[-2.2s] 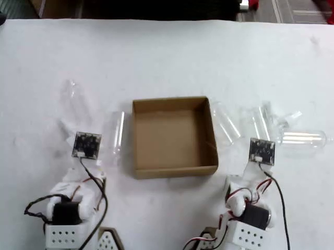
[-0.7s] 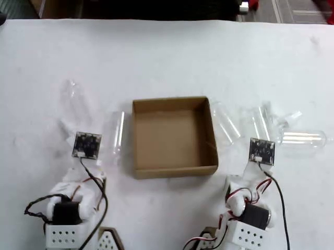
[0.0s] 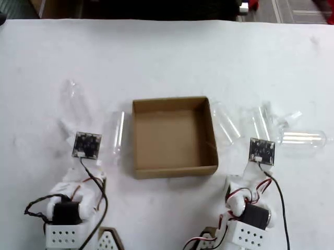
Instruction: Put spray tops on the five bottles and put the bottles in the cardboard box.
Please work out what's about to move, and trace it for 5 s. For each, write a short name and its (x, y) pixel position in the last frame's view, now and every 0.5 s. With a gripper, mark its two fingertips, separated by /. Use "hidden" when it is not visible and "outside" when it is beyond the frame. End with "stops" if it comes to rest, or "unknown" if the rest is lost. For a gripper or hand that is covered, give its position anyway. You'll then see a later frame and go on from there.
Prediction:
cardboard box: (174, 137) (174, 137) (144, 114) (135, 125) (134, 128) (134, 128) (134, 128) (134, 128) (134, 128) (134, 128) (137, 128)
clear plastic bottle: (76, 104) (76, 104) (73, 102) (66, 102) (66, 102) (66, 102) (66, 102) (66, 102) hidden hidden (66, 102)
clear plastic bottle: (114, 139) (114, 139) (92, 134) (81, 133) (80, 133) (80, 133) (80, 133) (80, 133) hidden hidden hidden
white spray top: (68, 133) (68, 133) (63, 132) (55, 134) (54, 134) (54, 134) hidden hidden hidden hidden hidden
left gripper: (85, 142)/(89, 142) (85, 142)/(89, 142) (83, 137)/(87, 137) (83, 137)/(87, 137) (78, 137)/(83, 137) (51, 131)/(56, 132) (60, 119)/(65, 119) (75, 88)/(85, 92) (84, 91)/(102, 96) (91, 102)/(111, 106) (98, 107)/(111, 112)
right gripper: (249, 166)/(254, 167) (234, 162)/(239, 162) (184, 136)/(189, 135) (190, 127)/(194, 126) (201, 129)/(206, 128) (203, 131)/(208, 130) (203, 132)/(208, 131) (208, 131)/(212, 130) (224, 127)/(229, 126) (235, 123)/(240, 123) (233, 122)/(238, 122)

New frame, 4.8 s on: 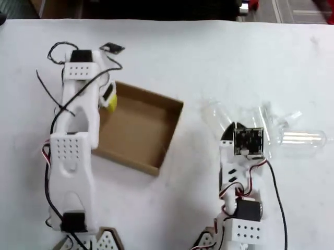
cardboard box: (134, 128) (141, 127) (158, 122) (166, 119) (156, 123) stops
left gripper: (93, 106)/(111, 111) (105, 110)/(113, 112) (117, 111)/(123, 112) (123, 113)/(128, 114) (118, 113)/(124, 114) (117, 113)/(122, 114) (115, 112)/(123, 114) (99, 82)/(122, 85) (76, 84)/(106, 85) (67, 97)/(95, 97) (69, 105)/(95, 102)

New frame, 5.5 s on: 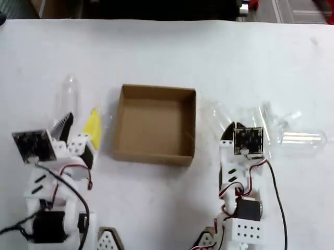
right gripper: (233, 122)/(238, 122) (233, 122)/(238, 122) (233, 122)/(238, 122) (233, 122)/(238, 122) (235, 118)/(239, 118) (222, 106)/(228, 106) (219, 87)/(229, 84) (211, 92)/(228, 86) (212, 106)/(231, 100) (212, 114)/(229, 107) (213, 118)/(227, 111)

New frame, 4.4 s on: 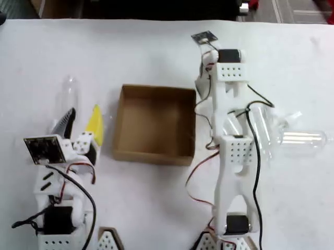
clear plastic bottle: (222, 123) (222, 123) (223, 122) (229, 116) (233, 111) hidden (187, 56) (167, 103) (151, 111) (147, 104) (149, 87)
left gripper: (74, 108)/(98, 104) (74, 108)/(98, 104) (74, 108)/(98, 104) (75, 108)/(99, 104) (82, 111)/(107, 112) (106, 129)/(141, 146) (120, 137)/(159, 162) (126, 136)/(165, 160) (118, 122)/(155, 142) (102, 115)/(137, 128) (59, 117)/(91, 115)
right gripper: (211, 114)/(230, 106) (213, 118)/(228, 111) (214, 117)/(226, 111) (219, 110)/(232, 104) (217, 98)/(231, 93) (183, 70)/(203, 62) (152, 74)/(173, 62) (145, 90)/(159, 81) (134, 104)/(148, 94) (136, 100)/(149, 90) (136, 74)/(150, 67)

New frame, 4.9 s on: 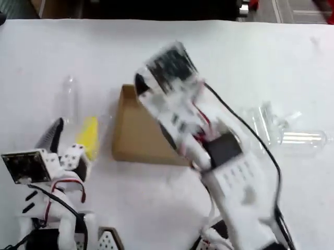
clear plastic bottle: (151, 86) (143, 90) (136, 94) stops
left gripper: (62, 118)/(95, 117) (50, 114)/(76, 109) (38, 110)/(57, 102) (36, 109)/(53, 101) (39, 109)/(56, 101) (40, 109)/(56, 101) (40, 109)/(57, 101) (41, 110)/(58, 101) (44, 109)/(60, 101) (56, 107)/(74, 102) (59, 107)/(77, 103)
right gripper: (137, 74)/(151, 67) (130, 77)/(145, 70) (123, 79)/(139, 72) (122, 79)/(138, 73) (123, 78)/(143, 71) (124, 78)/(145, 70) (125, 62)/(147, 54) (226, 64)/(238, 63) (250, 111)/(260, 113) (248, 115)/(254, 116) (264, 118)/(270, 120)

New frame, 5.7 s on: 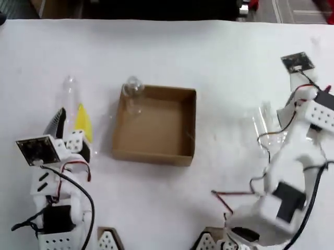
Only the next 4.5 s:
clear plastic bottle: (258, 133) (258, 133) (219, 124) (213, 122) stops
clear plastic bottle: (304, 141) (304, 141) (303, 139) (303, 139) (299, 140) (292, 142) (289, 143) stops
right gripper: (286, 122)/(293, 124) (275, 127)/(281, 129) (243, 126)/(249, 127) (321, 118)/(327, 121) outside (310, 133)/(315, 136) (292, 130)/(297, 134) outside outside (326, 143)/(331, 147)

